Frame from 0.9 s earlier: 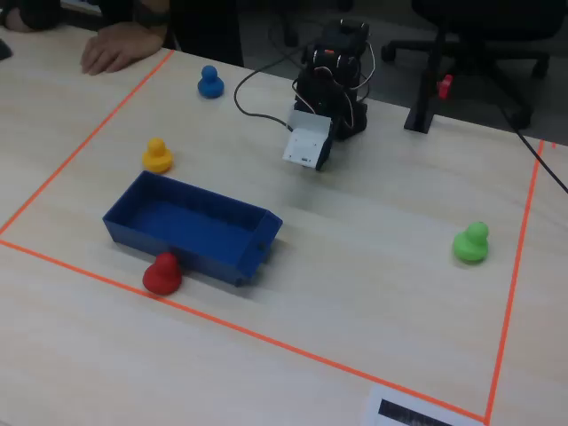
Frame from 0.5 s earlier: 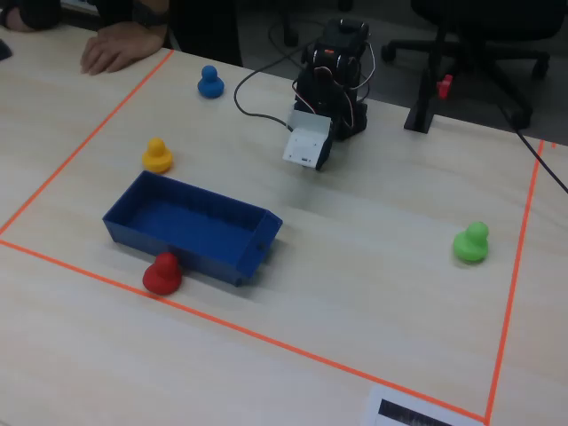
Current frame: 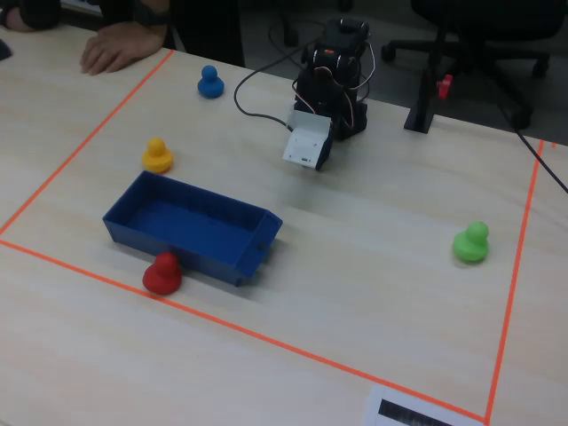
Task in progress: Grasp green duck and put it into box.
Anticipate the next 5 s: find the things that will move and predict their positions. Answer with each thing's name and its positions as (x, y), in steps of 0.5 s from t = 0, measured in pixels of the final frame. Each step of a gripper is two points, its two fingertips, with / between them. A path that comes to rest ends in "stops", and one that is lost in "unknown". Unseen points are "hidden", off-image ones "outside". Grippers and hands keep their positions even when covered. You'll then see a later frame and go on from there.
gripper: (306, 169)/(312, 171) (306, 169)/(312, 171) (306, 169)/(312, 171) (306, 169)/(312, 171) (306, 169)/(312, 171) (306, 169)/(312, 171) (307, 168)/(308, 169) (334, 163)/(341, 163) (421, 183)/(444, 174) (474, 216)/(497, 204) (474, 237)/(497, 224)

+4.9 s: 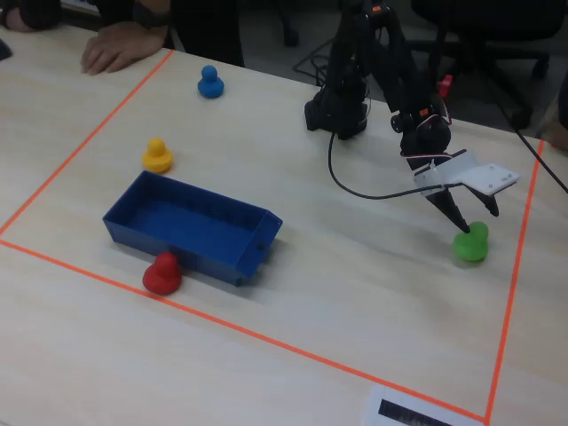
green rubber duck: (471, 243) (471, 243) (471, 243) (470, 243) (466, 244) (313, 196) (187, 164) (170, 192) (163, 209) (168, 209) (168, 209)
gripper: (472, 237)/(496, 225) (480, 240)/(503, 227) (475, 250)/(499, 238) (465, 250)/(486, 240) (465, 247)/(471, 244) (315, 192)/(321, 193) (173, 163)/(176, 166) (151, 206)/(153, 210) (154, 203)/(165, 217) (201, 163)/(207, 167) (294, 166)/(294, 166)

